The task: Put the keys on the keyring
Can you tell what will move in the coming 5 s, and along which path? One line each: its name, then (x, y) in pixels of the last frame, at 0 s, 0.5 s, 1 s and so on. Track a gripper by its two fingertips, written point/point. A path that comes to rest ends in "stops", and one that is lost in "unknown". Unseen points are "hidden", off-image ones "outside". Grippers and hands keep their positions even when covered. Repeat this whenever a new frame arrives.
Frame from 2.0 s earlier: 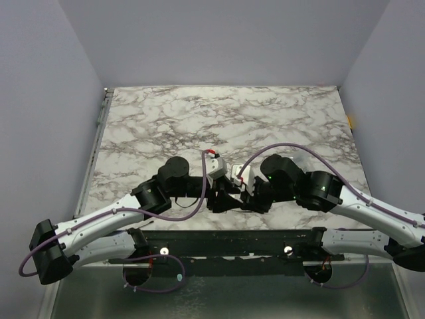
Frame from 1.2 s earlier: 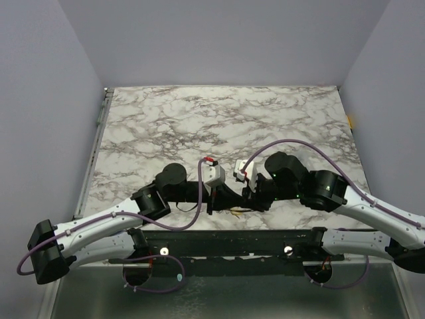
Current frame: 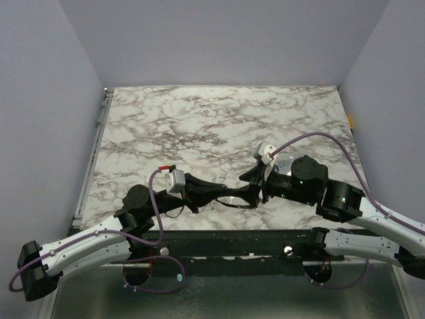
large metal keyring: (235, 199) (230, 199) (221, 195) (220, 204) (220, 206) (218, 203) (216, 199) (214, 197) (210, 191) (216, 185) (221, 186)
key with yellow tag: hidden (227, 201) hidden hidden hidden hidden hidden hidden hidden (198, 183) (203, 186)
robot's left gripper: (226, 187)/(226, 188) (225, 181)/(225, 181) (226, 181)/(226, 182) (221, 191)/(221, 192) (217, 198)/(217, 198) (222, 198)/(222, 198) (220, 197)/(220, 197) (220, 192)/(220, 193) (219, 189)/(219, 190) (213, 192)/(216, 204) (212, 190)/(215, 204)
robot's right gripper: (233, 189)/(240, 176) (229, 111)/(242, 124) (224, 112)/(236, 126) (227, 120)/(242, 128) (233, 178)/(241, 160) (222, 207)/(223, 192) (220, 207)/(221, 198) (218, 194)/(220, 186) (215, 188)/(217, 182) (224, 185)/(224, 184) (230, 185)/(231, 184)

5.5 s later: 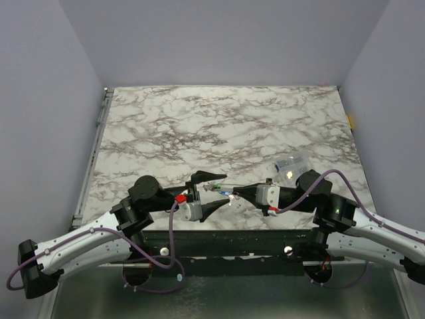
large metal keyring: (226, 187) (227, 189) (227, 190) (227, 190) (227, 190) (227, 191) (231, 195) (234, 199) (235, 201) (230, 201) (225, 201)
key with yellow tag: (208, 188) hidden hidden hidden hidden hidden hidden hidden hidden hidden (208, 211)
robot's left gripper: (227, 177)/(230, 200) (237, 189)/(237, 201) (237, 185)/(238, 197) (238, 182)/(240, 196) (236, 178)/(238, 198) (237, 184)/(238, 192) (235, 188)/(236, 195) (230, 192)/(231, 198) (229, 195)/(229, 201) (228, 198)/(228, 204) (230, 207)/(229, 213)
robot's right gripper: (233, 190)/(233, 190) (231, 191)/(232, 191) (231, 189)/(231, 188) (228, 184)/(228, 183) (232, 183)/(232, 182) (231, 186)/(232, 185) (231, 192)/(232, 188) (235, 199)/(237, 184) (230, 207)/(231, 189) (225, 205)/(224, 200) (227, 210)/(226, 206)

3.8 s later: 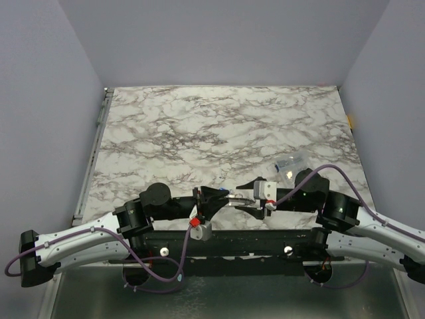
large metal keyring: (236, 201) (231, 201) (226, 201) (221, 199) (227, 176) (234, 163) (234, 172) (234, 180) (234, 189) (233, 191) (232, 192)
key with yellow tag: hidden hidden hidden hidden (213, 181) (219, 172) hidden hidden hidden hidden hidden
robot's left gripper: (229, 194)/(229, 200) (229, 197)/(228, 202) (229, 203)/(229, 209) (231, 201)/(227, 227) (219, 177)/(226, 208) (230, 163)/(240, 193) (238, 166)/(244, 195) (243, 168)/(246, 195) (245, 182)/(246, 189) (243, 183)/(243, 191) (241, 185)/(241, 193)
robot's right gripper: (235, 207)/(236, 188) (224, 208)/(225, 190) (226, 208)/(226, 204) (226, 201)/(226, 198) (231, 182)/(231, 180) (240, 168)/(241, 167) (241, 174)/(242, 172) (239, 183)/(240, 182) (239, 188)/(240, 186) (238, 189)/(238, 187) (237, 190)/(237, 189)

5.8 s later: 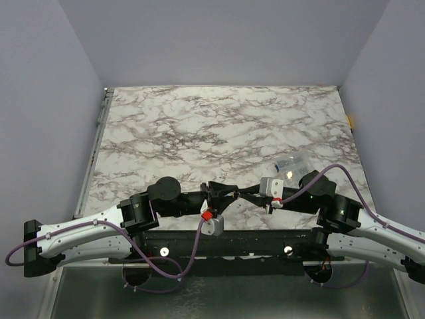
large metal keyring: (231, 193) (230, 191) (232, 194) (240, 189) (250, 185) (262, 189) (272, 192) stops
key with yellow tag: hidden hidden (216, 193) (224, 190) (233, 189) (243, 192) (254, 193) (257, 195) stops
robot's left gripper: (237, 187)/(237, 194) (230, 187)/(230, 190) (227, 179)/(229, 195) (224, 174)/(228, 193) (212, 160)/(224, 173) (209, 175)/(221, 183) (229, 182)/(238, 188) (229, 187)/(236, 189) (229, 189)/(234, 191) stops
robot's right gripper: (236, 191)/(236, 189) (237, 194)/(237, 192) (240, 198)/(240, 196) (244, 198)/(244, 196) (255, 193)/(255, 192) (270, 195)/(270, 193) (279, 198)/(279, 196) stops

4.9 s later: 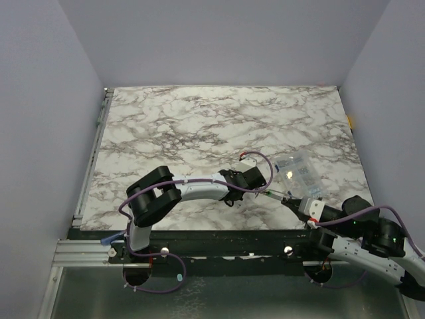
large metal keyring: (274, 193) (265, 187) (249, 176) (239, 174) (230, 172) (225, 172) (224, 175) (224, 173) (224, 173) (222, 176) (222, 177)
key with blue tag: hidden hidden hidden hidden (212, 186) (213, 186) (216, 185) (218, 187) (218, 191) stops
key with yellow tag: (257, 194) (249, 191) (235, 180) hidden hidden hidden hidden hidden hidden hidden hidden
robot's left gripper: (232, 191)/(232, 191) (225, 186)/(225, 186) (207, 171)/(207, 171) (205, 163)/(205, 163) (211, 177)/(211, 177) (216, 178)/(216, 178) (221, 173)/(221, 173) (222, 178)/(222, 178) (222, 185)/(222, 185) stops
robot's right gripper: (282, 200)/(282, 198) (276, 193)/(277, 191) (249, 177)/(250, 175) (220, 169)/(221, 167) (221, 177)/(222, 175) (222, 178)/(223, 176) (219, 181)/(220, 179) (221, 180)/(221, 178) (220, 181)/(220, 179) (218, 184)/(219, 182) (218, 185)/(219, 183)

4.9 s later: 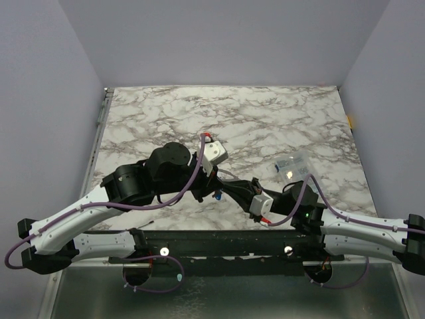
large metal keyring: (222, 177) (221, 176) (221, 177) (220, 177) (218, 177) (217, 176) (216, 174) (215, 169) (217, 165) (220, 163) (220, 163)
key with blue tag: (218, 195) (218, 193) (217, 195) (212, 196) (214, 196) hidden (218, 185) (220, 185) (222, 181) (223, 178) (223, 177)
key with yellow tag: hidden hidden hidden hidden hidden hidden hidden (202, 166) (206, 165) (210, 164) (210, 167)
robot's left gripper: (224, 184)/(224, 185) (222, 185)/(222, 185) (223, 186)/(223, 186) (223, 186)/(224, 186) (224, 187)/(224, 187) (222, 185)/(224, 189) (215, 180)/(222, 195) (208, 178)/(218, 195) (213, 182)/(220, 193) (214, 178)/(218, 188) (218, 173)/(224, 186)
robot's right gripper: (218, 185)/(219, 183) (218, 185)/(219, 183) (217, 185)/(218, 184) (216, 185)/(216, 183) (214, 183)/(215, 182) (214, 182)/(214, 180) (215, 180)/(215, 178) (221, 175)/(221, 173) (224, 171)/(225, 169) (227, 167)/(228, 166) (228, 166)/(229, 164)

